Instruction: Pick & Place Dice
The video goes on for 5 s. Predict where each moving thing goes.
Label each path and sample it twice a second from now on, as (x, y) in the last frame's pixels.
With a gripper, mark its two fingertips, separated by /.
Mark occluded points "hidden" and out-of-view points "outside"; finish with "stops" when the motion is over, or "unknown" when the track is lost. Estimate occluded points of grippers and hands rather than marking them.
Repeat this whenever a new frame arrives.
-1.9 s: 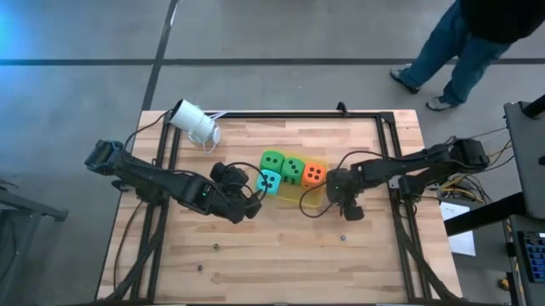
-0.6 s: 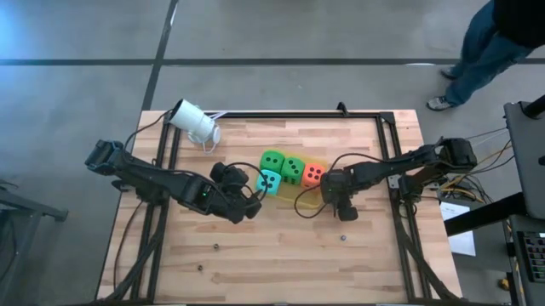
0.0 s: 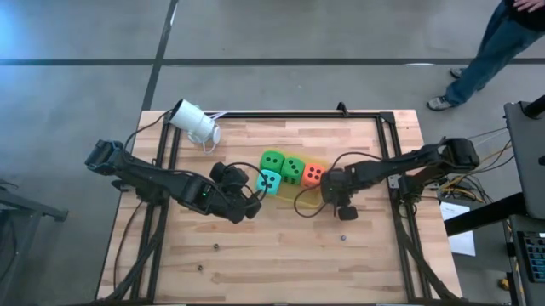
robot's right gripper: (332, 203)/(332, 201) (323, 195)/(322, 193) (313, 198)/(312, 195) (311, 199)/(310, 196) (311, 202)/(309, 194) (312, 202)/(309, 191) (311, 200)/(309, 194) (311, 199)/(309, 193) (326, 201)/(324, 195) (343, 206)/(341, 202) (351, 212)/(349, 208)

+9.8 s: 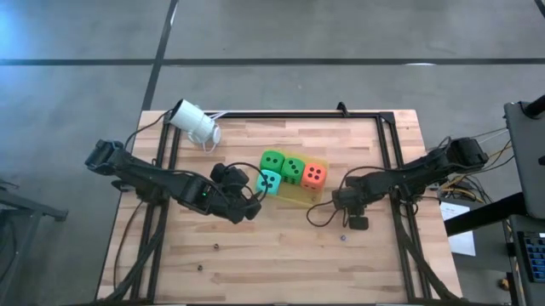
robot's right gripper: (349, 211)/(349, 208) (349, 211)/(349, 208) (346, 214)/(346, 206) (361, 209)/(365, 202) (368, 207)/(373, 201) (371, 207)/(374, 200) (375, 211)/(376, 204) (372, 209)/(374, 203) (371, 209)/(372, 204) (368, 207)/(369, 205) (365, 204)/(365, 202)

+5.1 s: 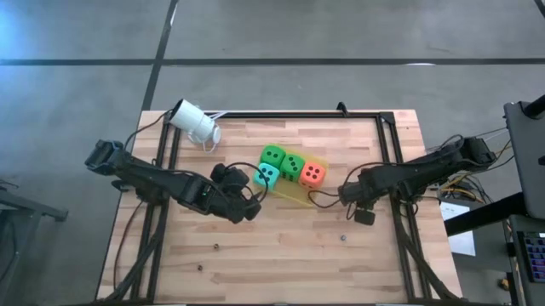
robot's right gripper: (362, 203)/(362, 201) (336, 188)/(337, 186) (313, 185)/(313, 182) (304, 191)/(304, 189) (302, 192)/(302, 188) (302, 195)/(302, 186) (302, 192)/(303, 187) (301, 193)/(302, 185) (303, 191)/(304, 180) stops

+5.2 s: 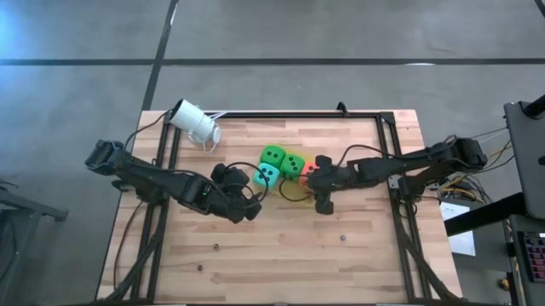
robot's right gripper: (306, 192)/(306, 183) (321, 213)/(321, 204) (334, 230)/(335, 221) (340, 239)/(339, 230) (342, 240)/(340, 233) (343, 239)/(340, 232) (343, 240)/(340, 233) (338, 234)/(339, 229) (339, 234)/(341, 228) (340, 239)/(343, 234) (341, 241)/(343, 236)

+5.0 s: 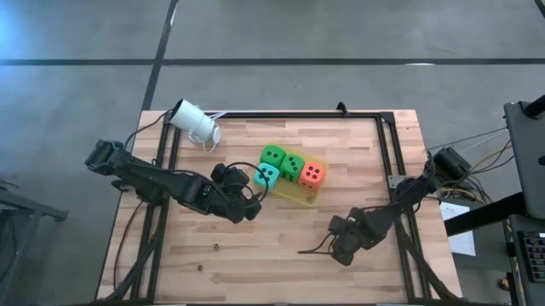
robot's right gripper: (341, 241)/(343, 236) (343, 242)/(345, 236) (342, 240)/(344, 235) (338, 238)/(338, 236) (331, 234)/(332, 232) (318, 215)/(319, 213) (309, 189)/(310, 186) (304, 188)/(304, 186) (304, 194)/(304, 191) stops

